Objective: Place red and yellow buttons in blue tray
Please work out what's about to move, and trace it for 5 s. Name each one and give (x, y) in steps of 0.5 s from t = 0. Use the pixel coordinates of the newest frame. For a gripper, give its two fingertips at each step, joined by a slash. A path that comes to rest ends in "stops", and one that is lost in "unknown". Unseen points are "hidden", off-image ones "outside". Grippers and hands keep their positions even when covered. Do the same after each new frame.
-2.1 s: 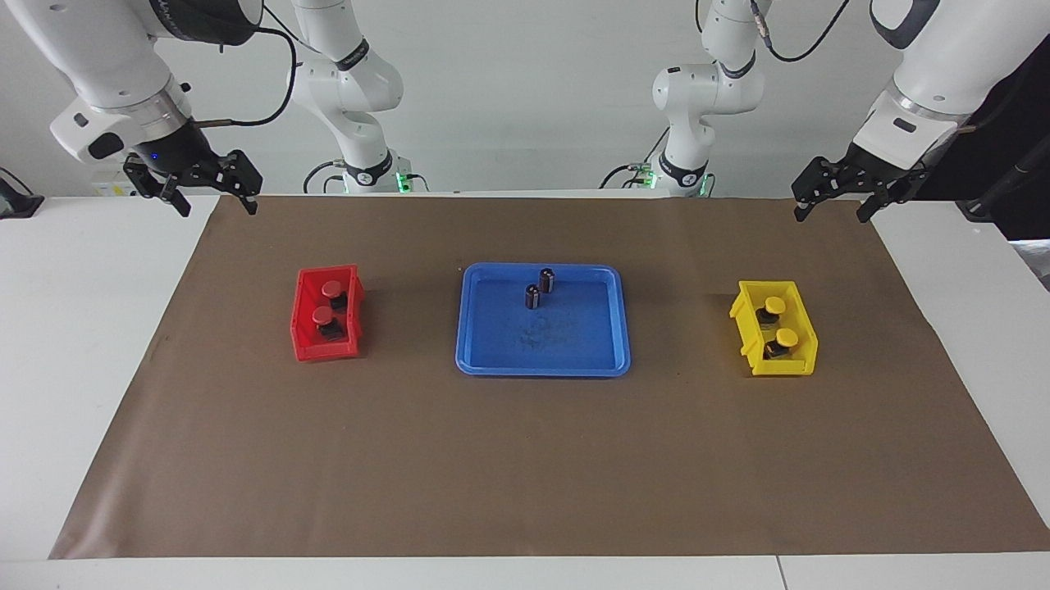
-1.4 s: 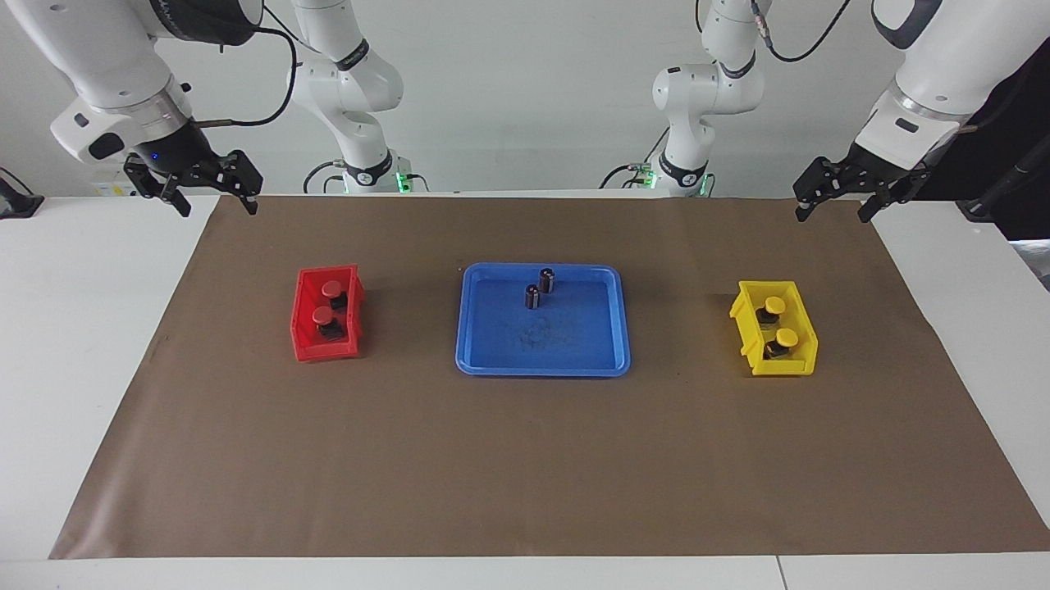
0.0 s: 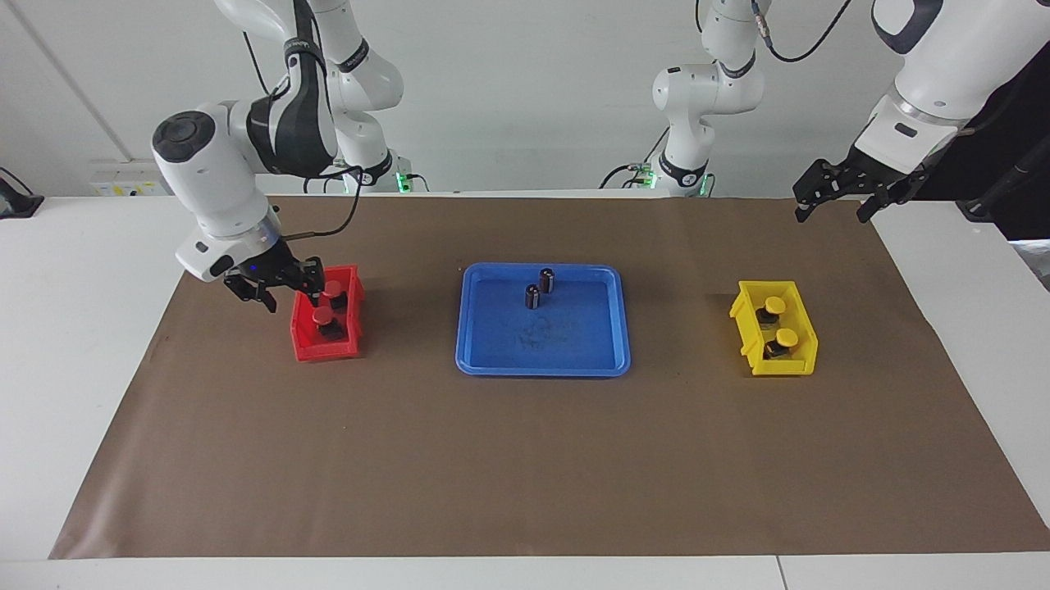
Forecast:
red push button: (326, 323) (326, 323) (326, 323) (326, 323) (326, 323) (326, 323) (322, 314) (356, 305) (465, 310) (530, 323) (529, 331)
robot's left gripper: (803, 218)/(861, 218) (811, 231)/(866, 229) (813, 228)/(866, 225) (812, 229)/(864, 226) (811, 232)/(864, 229) (809, 239)/(861, 236) (808, 240)/(860, 237) (809, 240)/(861, 237) (814, 242)/(866, 238) (798, 299)/(844, 294) (787, 334)/(823, 329)
robot's right gripper: (281, 312)/(319, 308) (296, 326)/(331, 322) (304, 328)/(338, 324) (307, 326)/(341, 323) (308, 325)/(341, 321) (311, 326)/(338, 323) (311, 320)/(331, 318) (323, 305)/(345, 303) (464, 310)/(485, 311) (521, 329)/(541, 331) (521, 333)/(543, 335)

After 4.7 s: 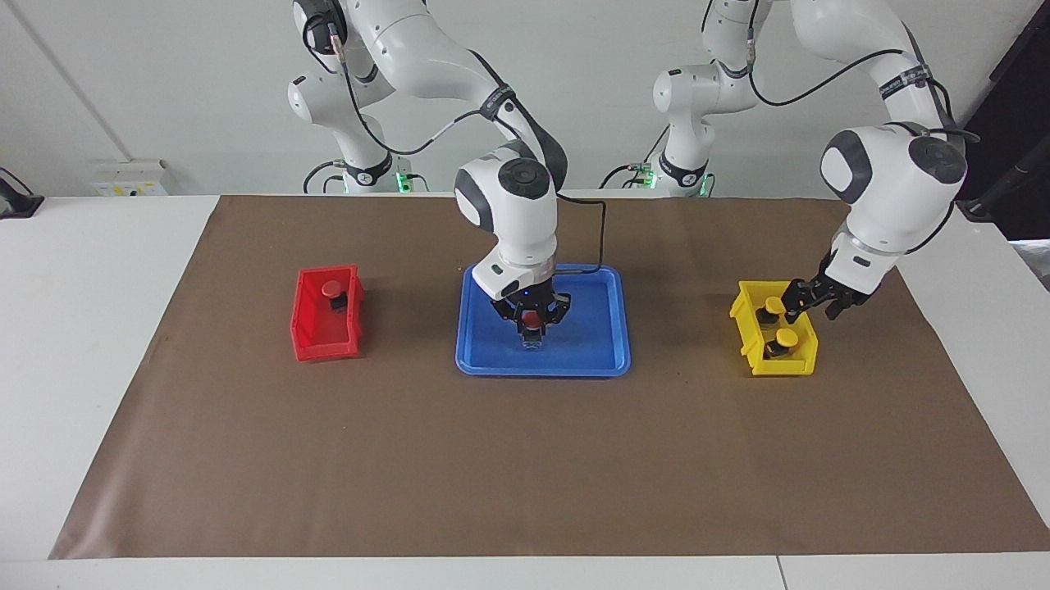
yellow push button: (781, 343) (781, 343) (781, 343) (781, 343) (785, 334) (734, 326) (618, 325) (569, 329) stops
robot's left gripper: (792, 320)/(830, 316) (783, 337)/(818, 333) (777, 344)/(811, 339) (776, 347)/(796, 344) (781, 338)/(800, 335) (741, 325)/(761, 320) (602, 326)/(621, 321) (561, 332)/(580, 327) (556, 333)/(579, 327) (597, 317)/(641, 305) (763, 292)/(811, 285)
robot's right gripper: (521, 331)/(542, 333) (519, 334)/(544, 336) (465, 335)/(510, 340) (355, 300)/(401, 299) (300, 281)/(341, 276) (306, 296)/(343, 290) (307, 299)/(342, 293) (305, 299)/(338, 293) (308, 299)/(341, 294) (313, 301)/(345, 296) (319, 302)/(342, 298)

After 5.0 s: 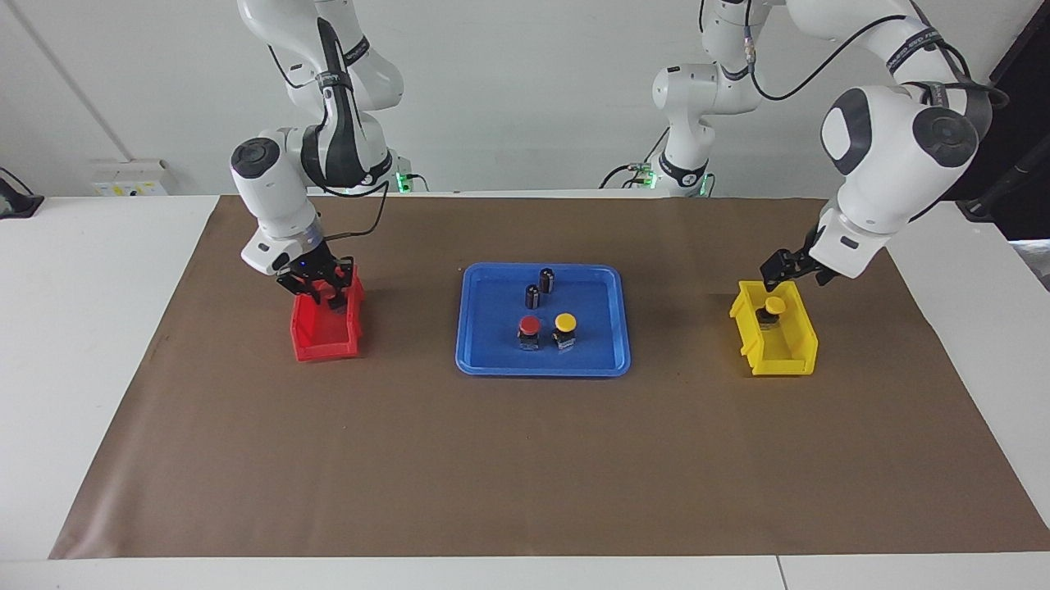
red push button: (331, 295) (329, 294) (380, 308) (432, 321) (481, 334) stops
yellow push button: (771, 310) (771, 310) (771, 310) (771, 310) (771, 310) (778, 308) (783, 299) (692, 301) (611, 322) (607, 333) (603, 334)
robot's left gripper: (770, 289)/(818, 282) (773, 293)/(809, 290) (769, 303)/(803, 301) (766, 308)/(799, 305) (760, 312)/(792, 309) (769, 311)/(787, 310) (799, 291)/(818, 289) (670, 300)/(689, 295) (603, 323)/(620, 316) (599, 333)/(615, 326) (592, 336)/(609, 329)
robot's right gripper: (319, 302)/(342, 298) (314, 300)/(334, 296) (338, 299)/(361, 296) (465, 318)/(486, 318) (468, 339)/(488, 339) (470, 340)/(491, 340) (438, 336)/(486, 337) (315, 276)/(371, 279) (206, 214)/(268, 216) (175, 219)/(236, 220) (176, 219)/(237, 220)

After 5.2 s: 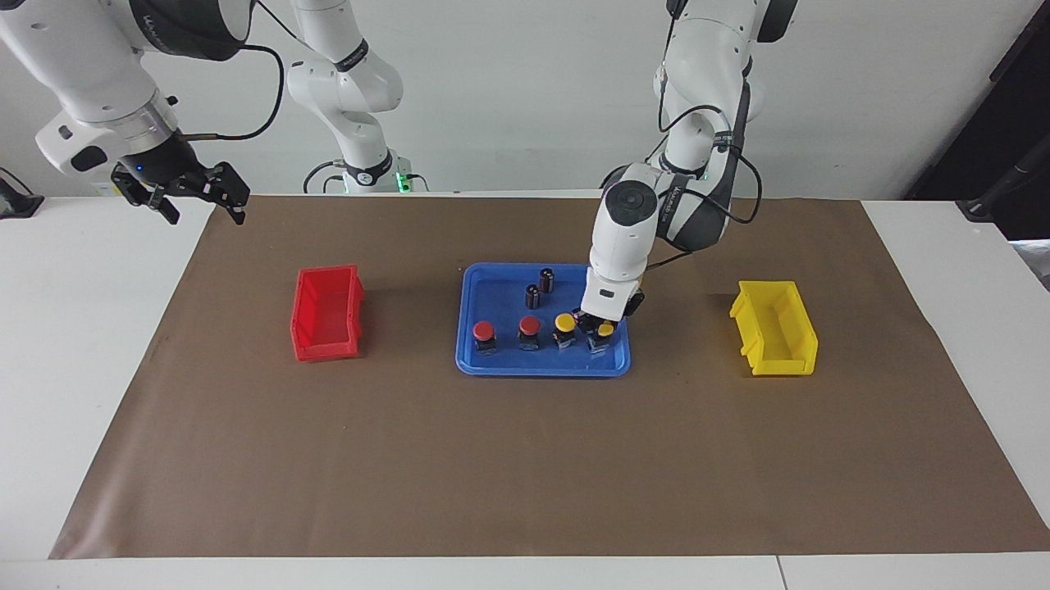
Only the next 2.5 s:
robot's left gripper: (593, 336)/(610, 329) (587, 339)/(620, 325) (609, 316)/(653, 300) (710, 290)/(760, 278) (800, 241)/(856, 238) unknown

